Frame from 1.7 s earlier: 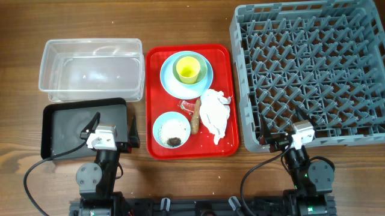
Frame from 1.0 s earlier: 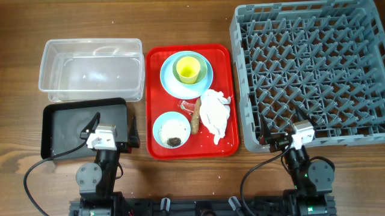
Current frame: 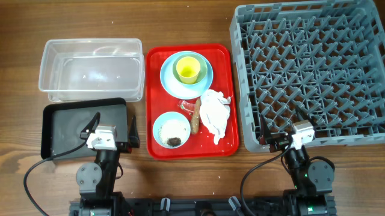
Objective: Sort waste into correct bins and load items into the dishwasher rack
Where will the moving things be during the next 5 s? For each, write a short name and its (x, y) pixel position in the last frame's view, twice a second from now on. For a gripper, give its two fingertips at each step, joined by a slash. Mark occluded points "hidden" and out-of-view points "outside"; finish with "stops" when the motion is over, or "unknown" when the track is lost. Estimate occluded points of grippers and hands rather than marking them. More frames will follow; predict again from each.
robot's left gripper: (100, 113)/(133, 116) (114, 111)/(145, 120) (120, 106)/(148, 122) (143, 82)/(160, 86) (150, 111)/(150, 111) (166, 118)/(169, 117) (180, 118)/(188, 116) (182, 118)/(189, 116) (187, 121)/(194, 119) (188, 124)/(193, 123) (189, 122)/(189, 122)

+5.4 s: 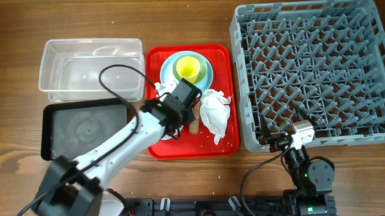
light blue bowl: (166, 122) (128, 113) (98, 122) (114, 123) (129, 124) (134, 122) (124, 119) (112, 113) (106, 105) (104, 103) (105, 102)
black tray: (85, 129) (85, 129) (85, 129) (93, 128) (102, 128) stops
white rice: (167, 123) hidden (99, 122) (113, 124) (127, 125) (130, 124) (118, 127) (107, 132) (104, 131) stops
brown food lump: (169, 133) hidden (101, 128) (115, 130) (129, 133) (132, 130) (128, 129) hidden (102, 128) (101, 132) (101, 132)
robot's left gripper: (180, 114)/(180, 114) (139, 99)/(139, 99) (107, 107)/(107, 107) (122, 112)/(122, 112) (139, 115)/(139, 115) (146, 115)/(146, 115) (123, 111)/(123, 111) (110, 107)/(110, 107) (98, 101)/(98, 101) (96, 98)/(96, 98) (96, 98)/(96, 98)

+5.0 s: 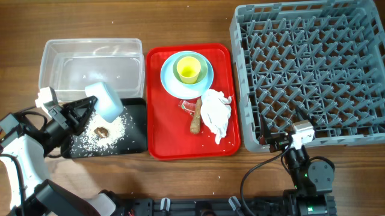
light blue bowl: (105, 102) (115, 106) (137, 109) (161, 116) (166, 115) (170, 117) (170, 117) (167, 114) (164, 109) stops
robot's left gripper: (96, 98)/(96, 98) (106, 101)/(106, 101) (135, 103)/(135, 103) (176, 110)/(176, 110) (173, 110)/(186, 109) (175, 103)/(187, 102) (177, 131)/(177, 131) (179, 140)/(179, 140) (173, 128)/(174, 128) (181, 128)/(186, 128) (185, 122)/(197, 121)

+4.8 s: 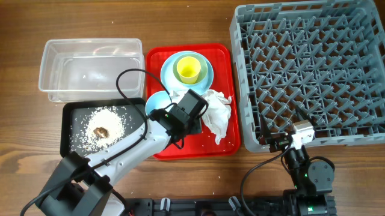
robot's left gripper: (184, 123)/(196, 121) (190, 119)/(206, 120) (191, 121)/(204, 122) (197, 115)/(204, 116) (192, 116)/(204, 117) (191, 122)/(202, 123) (194, 122)/(200, 122) (189, 115)/(195, 115) (137, 130)/(143, 129) (132, 129)/(137, 128) (136, 128)/(141, 127)

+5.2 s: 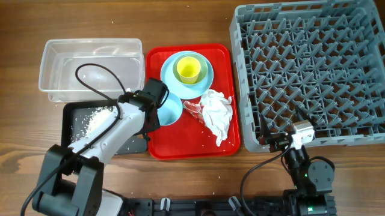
robot's left gripper: (135, 127)/(143, 126) (131, 130)/(142, 128) (165, 109)/(176, 106) (205, 99)/(223, 95) (205, 98)/(226, 92) (202, 101)/(222, 95) (203, 107)/(220, 103) (204, 98)/(222, 95) (205, 83)/(224, 104) (213, 90)/(219, 118) (215, 84)/(221, 112)

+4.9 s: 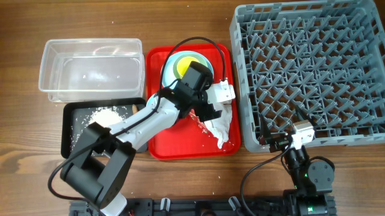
crumpled white napkin: (218, 118) (218, 118) (219, 113) (221, 103) (208, 89) (174, 70) (135, 57) (121, 63) (115, 68) (116, 78) (116, 78)
robot's left gripper: (214, 83)/(220, 110) (213, 92)/(218, 118) (216, 100)/(218, 107) (219, 98)/(219, 98) (218, 92)/(218, 92) (191, 65)/(191, 65) (124, 56)/(124, 56) (97, 63)/(97, 63) (102, 68)/(102, 68) (94, 71)/(113, 59) (144, 70)/(164, 63)

